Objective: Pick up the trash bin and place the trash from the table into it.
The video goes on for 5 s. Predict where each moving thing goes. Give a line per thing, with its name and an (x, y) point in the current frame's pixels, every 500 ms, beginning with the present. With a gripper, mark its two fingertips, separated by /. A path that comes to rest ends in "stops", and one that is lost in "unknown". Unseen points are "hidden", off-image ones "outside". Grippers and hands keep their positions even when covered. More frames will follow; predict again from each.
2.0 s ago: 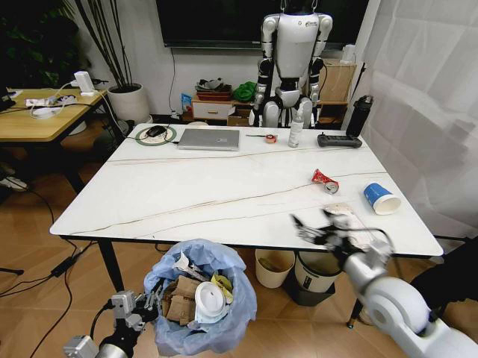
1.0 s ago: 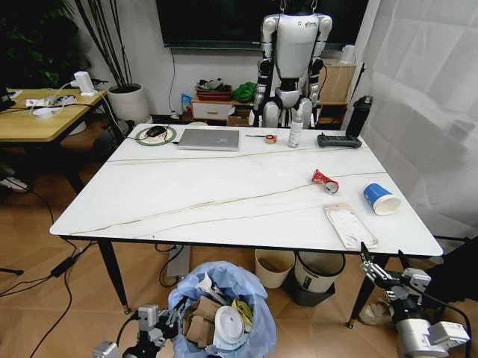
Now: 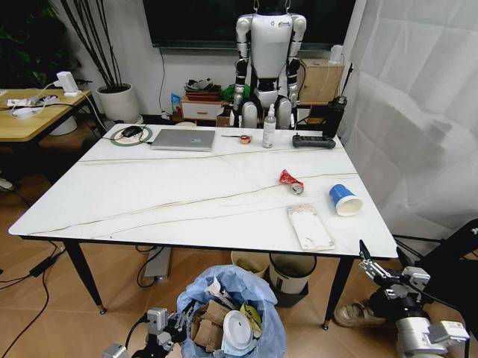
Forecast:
trash bin with blue liner: (232, 317) (226, 316) (223, 315) (220, 312) (217, 310) (216, 309) (214, 307) (210, 304) stops
flat white package: (310, 227) (305, 227) (303, 227) (303, 227) (302, 227) (299, 228) (271, 219) (221, 250) (198, 276) stops
robot's left gripper: (193, 299)/(193, 300) (189, 300)/(190, 300) (180, 294)/(180, 294) (178, 293)/(178, 293) (178, 292)/(178, 292) (177, 292)/(178, 291) (176, 290)/(177, 290) (169, 285)/(169, 285) stops
robot's right gripper: (395, 249)/(364, 244) (372, 234)/(339, 234) (325, 226)/(299, 237) (324, 229)/(299, 241) (317, 234)/(302, 241) (309, 238)/(309, 239) (292, 221)/(292, 221) (234, 265)/(234, 265) (215, 292)/(215, 292) (217, 285)/(217, 285) (217, 287)/(217, 287)

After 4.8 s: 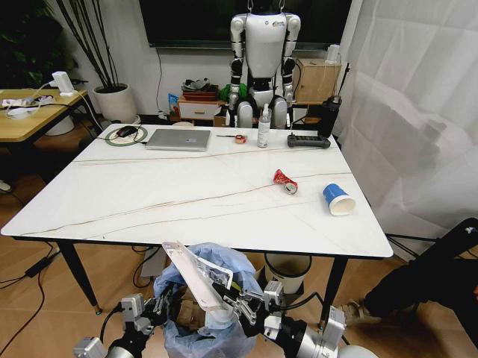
flat white package: (196, 277) (197, 284) (198, 292) (199, 298) (199, 298) (198, 297) stops
blue paper cup: (339, 200) (339, 200) (339, 200) (339, 200) (339, 200) (339, 200) (339, 200) (338, 199) (336, 197) (283, 197) (234, 218)
robot's right gripper: (217, 287)/(217, 287) (219, 286)/(218, 287) (227, 279)/(213, 293) (267, 217)/(243, 225) (323, 200)/(299, 197) (336, 207)/(311, 203) (342, 205)/(319, 201) (334, 200)/(324, 198) (328, 200)/(328, 200) (302, 184)/(302, 184) (222, 239)/(222, 239)

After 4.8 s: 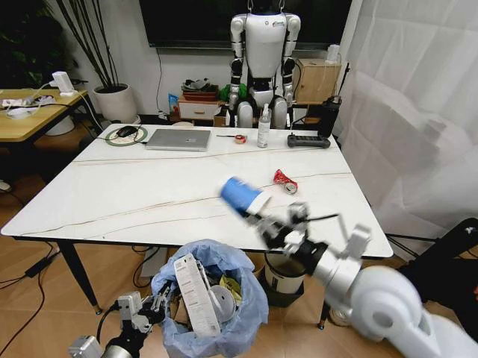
trash bin with blue liner: (210, 299) (209, 298) (208, 298) (208, 298) (209, 298) (211, 300) (208, 303) (203, 306) stops
flat white package: (197, 295) (196, 292) (195, 295) (195, 294) (196, 294) (197, 296) (193, 300) (187, 305) stops
blue paper cup: (244, 198) (220, 248) (214, 266) (219, 276) (223, 285) (223, 290) (220, 297) (216, 304) stops
robot's right gripper: (250, 206)/(250, 206) (219, 262)/(219, 262) (214, 285)/(214, 285) (214, 289)/(209, 293) (233, 280)/(214, 293) (255, 250)/(228, 263) (293, 189)/(269, 192) (298, 196)/(275, 198) (307, 188)/(286, 188) (301, 184)/(281, 185) (296, 185)/(279, 187)

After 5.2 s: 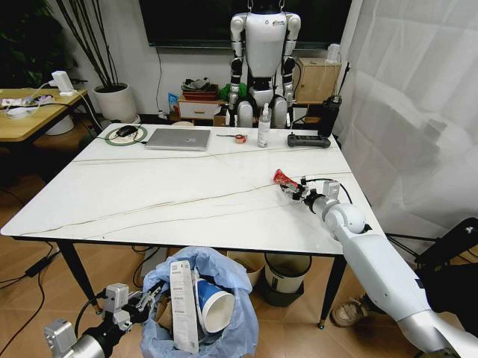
crushed red can: (286, 181) (286, 180) (284, 173) (239, 198) (213, 235) (201, 258) (195, 267) (194, 262) (196, 257) (195, 267) (196, 272)
robot's right gripper: (295, 185)/(283, 186) (288, 186)/(285, 186) (288, 179)/(286, 180) (243, 206)/(241, 206) (217, 255)/(215, 256) (209, 268)/(207, 269) (201, 280)/(199, 281) (200, 276)/(198, 277) (202, 269)/(200, 270) (206, 271)/(197, 275) (215, 269)/(192, 281)

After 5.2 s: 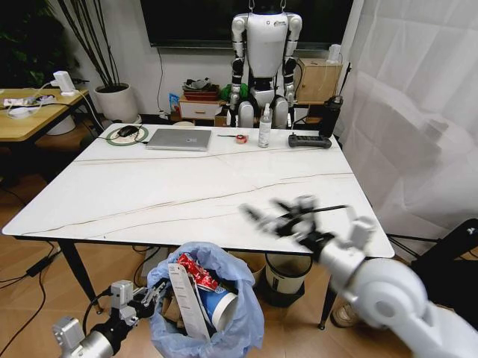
trash bin with blue liner: (206, 301) (211, 304) (213, 309) (210, 310) (207, 311) (204, 312) (202, 313) (202, 313) (197, 314) (192, 315) (186, 316)
flat white package: (189, 301) (193, 305) (196, 312) (194, 314) (191, 316) (188, 319) (187, 320) (187, 320) (183, 321) (178, 320) (173, 320)
blue paper cup: (217, 306) (222, 310) (224, 317) (221, 319) (218, 320) (215, 322) (213, 324) (213, 324) (208, 323) (202, 323) (195, 322)
crushed red can: (198, 273) (203, 277) (206, 284) (203, 286) (200, 288) (196, 290) (195, 291) (195, 291) (190, 293) (185, 294) (180, 295)
robot's left gripper: (164, 273)/(164, 273) (172, 276)/(172, 276) (176, 286)/(177, 286) (176, 292)/(176, 292) (169, 290)/(169, 290) (167, 290)/(167, 290) (165, 293)/(166, 293) (165, 290)/(166, 290) (162, 294)/(163, 294) (158, 297)/(158, 297) (153, 300)/(153, 300)
robot's right gripper: (221, 255)/(196, 268) (321, 210)/(295, 214) (385, 237)/(351, 241) (395, 252)/(357, 254) stops

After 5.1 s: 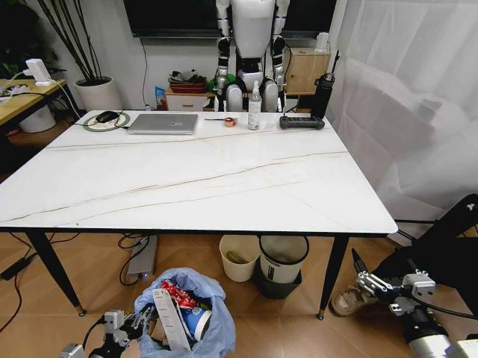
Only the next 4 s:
trash bin with blue liner: (185, 316) (180, 316) (177, 317) (179, 320) (177, 321) (176, 321) (173, 322) (170, 322) (167, 323)
flat white package: (172, 320) (167, 316) (166, 315) (168, 319) (166, 322) (165, 322) (163, 323) (160, 323) (157, 324)
blue paper cup: (194, 322) (189, 318) (186, 316) (187, 319) (185, 320) (184, 321) (181, 321) (178, 322) (175, 322)
crushed red can: (178, 295) (174, 294) (171, 294) (171, 299) (170, 302) (170, 302) (168, 302) (166, 303) (163, 303)
robot's left gripper: (151, 301)/(152, 301) (147, 302)/(147, 302) (145, 301)/(146, 301) (148, 308)/(148, 308) (146, 312)/(146, 312) (145, 312)/(145, 312) (144, 312)/(145, 312) (143, 312)/(143, 312) (137, 316)/(137, 315)

